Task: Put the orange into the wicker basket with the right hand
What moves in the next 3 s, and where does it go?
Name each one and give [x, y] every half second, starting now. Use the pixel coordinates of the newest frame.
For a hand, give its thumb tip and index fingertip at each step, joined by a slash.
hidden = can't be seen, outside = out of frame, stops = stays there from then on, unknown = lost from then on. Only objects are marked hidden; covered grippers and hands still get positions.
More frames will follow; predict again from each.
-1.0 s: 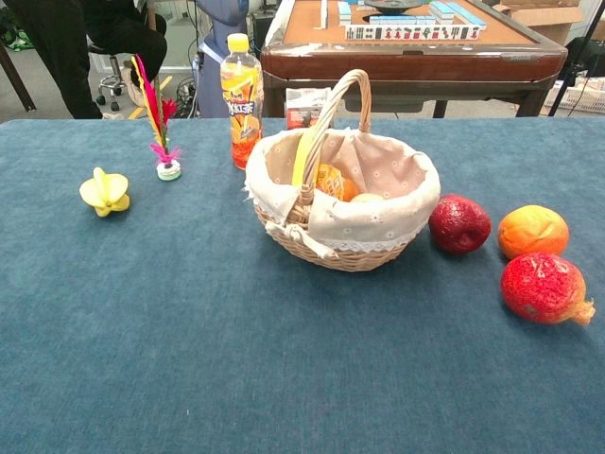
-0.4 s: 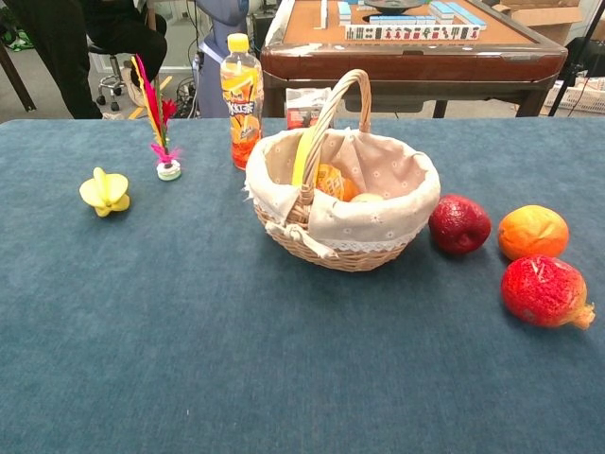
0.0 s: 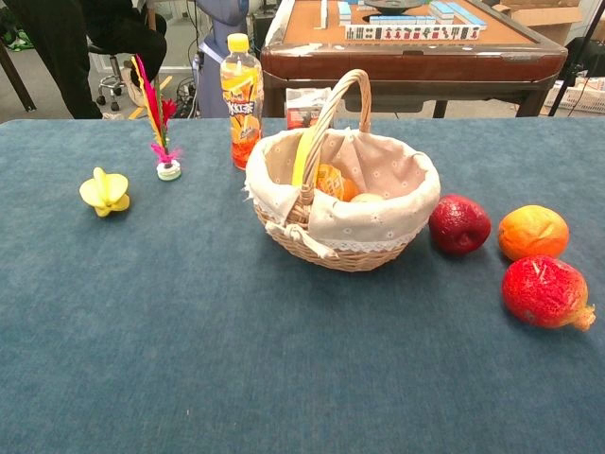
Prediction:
orange: [533, 234] [533, 234] [532, 215] [498, 163] [420, 147] [375, 172] [375, 172]
right robot hand: outside [570, 254]/[521, 184] [562, 236]/[521, 180] [526, 184]/[490, 131] [477, 150]/[439, 81] [475, 148]/[432, 61] outside

